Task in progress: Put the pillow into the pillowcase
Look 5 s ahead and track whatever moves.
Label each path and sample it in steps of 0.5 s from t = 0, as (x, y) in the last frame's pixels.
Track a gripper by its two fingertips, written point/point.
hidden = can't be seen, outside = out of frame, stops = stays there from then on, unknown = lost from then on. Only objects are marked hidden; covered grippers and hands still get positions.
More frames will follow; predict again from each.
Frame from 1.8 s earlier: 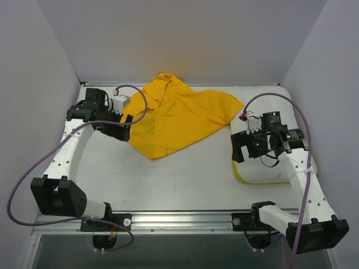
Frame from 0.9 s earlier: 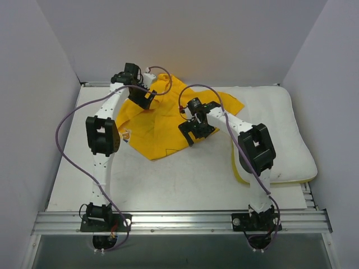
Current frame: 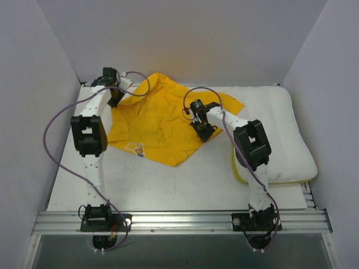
yellow pillowcase: (166, 120) (162, 137) (159, 148) (159, 145) (154, 152) (153, 155) stops
robot's left gripper: (113, 107)/(113, 107) (107, 172)/(107, 172) (114, 126)/(122, 136) (120, 121)/(123, 124) (104, 171)/(108, 175) (118, 122)/(125, 127) (161, 135)/(161, 143) (162, 134)/(161, 142) (162, 132)/(161, 140) (163, 133)/(160, 142) (164, 143)/(161, 152)
robot's right gripper: (204, 141)/(206, 140) (208, 117)/(210, 116) (206, 140)/(218, 134) (200, 151)/(207, 149) (202, 125)/(208, 123) (197, 131)/(205, 128) (194, 166)/(200, 165) stops

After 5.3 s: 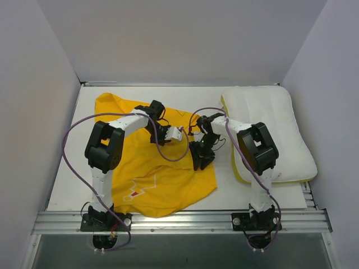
yellow pillowcase: (153, 156) (155, 154) (155, 154) (156, 154) (157, 153) (160, 152) (165, 149) (169, 142) (163, 146) (151, 152) (148, 151)
robot's left gripper: (164, 144)/(164, 145) (166, 128)/(166, 128) (165, 130)/(165, 132) (166, 132)/(166, 134) (171, 120)/(171, 120) (169, 102)/(169, 102) (128, 76)/(140, 86) (109, 111)/(116, 117) (91, 150)/(96, 154) (92, 128)/(102, 136) (115, 114)/(122, 122)
robot's right gripper: (195, 170)/(201, 170) (195, 172)/(202, 171) (195, 172)/(202, 171) (196, 172)/(202, 172) (196, 172)/(202, 172) (199, 174)/(205, 173) (205, 157)/(211, 155) (208, 133)/(216, 130) (208, 158)/(215, 155) (205, 126)/(211, 124) (193, 158)/(200, 154)

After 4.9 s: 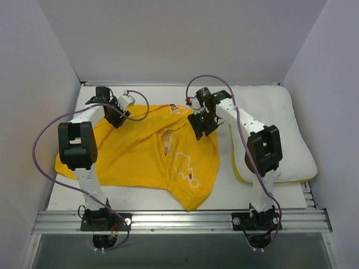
yellow pillowcase: (149, 151) (148, 150) (147, 148) (146, 147) (143, 142) stops
white pillow with yellow edge: (269, 135) (269, 135) (269, 135) (269, 135) (269, 135) (269, 135) (269, 136) (266, 138) (252, 132) (242, 150) (236, 150)
robot's left gripper: (114, 117)/(122, 125) (119, 104)/(119, 105) (105, 74)/(116, 83) (110, 136)/(120, 141) (90, 141)/(102, 143) (101, 120)/(115, 127) (110, 128)/(123, 136) (111, 124)/(125, 130) (136, 119)/(148, 124) (156, 128)/(165, 132) (160, 127)/(165, 129)
robot's right gripper: (197, 140)/(205, 136) (197, 175)/(204, 172) (199, 167)/(206, 163) (202, 153)/(212, 148) (200, 138)/(216, 132) (256, 102)/(277, 106) (252, 126)/(266, 128) (257, 122)/(259, 122) (250, 119)/(251, 118) (239, 151)/(239, 149) (237, 145)/(238, 143)

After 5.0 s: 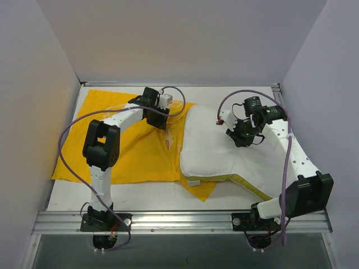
yellow pillowcase: (143, 142) (143, 142) (143, 142) (143, 142) (142, 141) (140, 141) (135, 139) (129, 137) (127, 136) stops
white pillow with yellow edge: (236, 150) (231, 155) (222, 172) (215, 154) (210, 133) (202, 130) (198, 126) (195, 132) stops
robot's left gripper: (160, 127)/(165, 129) (162, 128)/(162, 128) (158, 135)/(158, 135) (156, 139)/(156, 139) (155, 138)/(155, 138) (159, 129)/(159, 129) (152, 128)/(154, 131) (154, 148)/(152, 161) (152, 155)/(146, 166) (147, 155)/(141, 164) (143, 158)/(137, 168)
robot's right gripper: (237, 145)/(238, 143) (230, 151)/(230, 149) (223, 161)/(223, 159) (220, 140)/(219, 138) (215, 124)/(215, 122) (200, 133)/(200, 131) (204, 117)/(205, 116) (190, 128)/(191, 128) (192, 141)/(202, 131) (184, 161)/(190, 147) (180, 169)/(176, 148)

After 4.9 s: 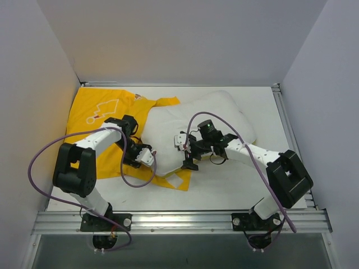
white pillow with yellow edge: (196, 131) (196, 130) (192, 127) (190, 131) (191, 133) (191, 133) (189, 133) (186, 132) (192, 130) stops
robot's left gripper: (143, 158)/(137, 168) (141, 162)/(140, 164) (144, 163)/(144, 163) (147, 160)/(147, 160) (148, 136)/(150, 147) (131, 148)/(140, 151) (138, 156)/(139, 156) (153, 143)/(153, 143) (151, 138)/(156, 139) (155, 125)/(162, 135) (161, 133)/(167, 143)
robot's right gripper: (181, 168)/(179, 148) (170, 168)/(167, 156) (155, 141)/(155, 138) (147, 152)/(149, 151) (169, 143)/(174, 139) (157, 158)/(167, 151) (155, 159)/(159, 158) (147, 147)/(149, 147) (168, 149)/(177, 146) (189, 194)/(190, 176) (176, 178)/(176, 176)

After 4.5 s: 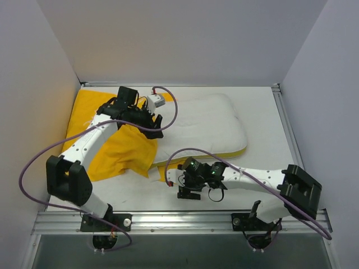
yellow pillowcase: (119, 135) (120, 135) (120, 135) (121, 137) (123, 141) (125, 144) (123, 144) (123, 135) (137, 128) (140, 140) (143, 151)
white pillow with yellow edge: (195, 129) (194, 130) (193, 131) (191, 133) (190, 138) (188, 142) (187, 143) (185, 145) (194, 148) (202, 154) (209, 158)
robot's left gripper: (155, 126)/(163, 135) (162, 134)/(167, 145) (167, 151)/(168, 157) (148, 147)/(148, 147) (155, 124)/(157, 133) (157, 96)/(165, 102) (162, 99)/(168, 104) (188, 110)/(188, 110) (196, 104)/(202, 110) (169, 115)/(171, 118) (184, 152)/(186, 158)
robot's right gripper: (188, 194)/(188, 176) (176, 178)/(176, 176) (181, 177)/(181, 176) (197, 178)/(197, 176) (201, 195)/(199, 181) (206, 139)/(218, 131) (211, 135)/(222, 136) (208, 139)/(209, 139) (216, 139)/(217, 139) (227, 146)/(228, 146) (231, 145)/(234, 146)

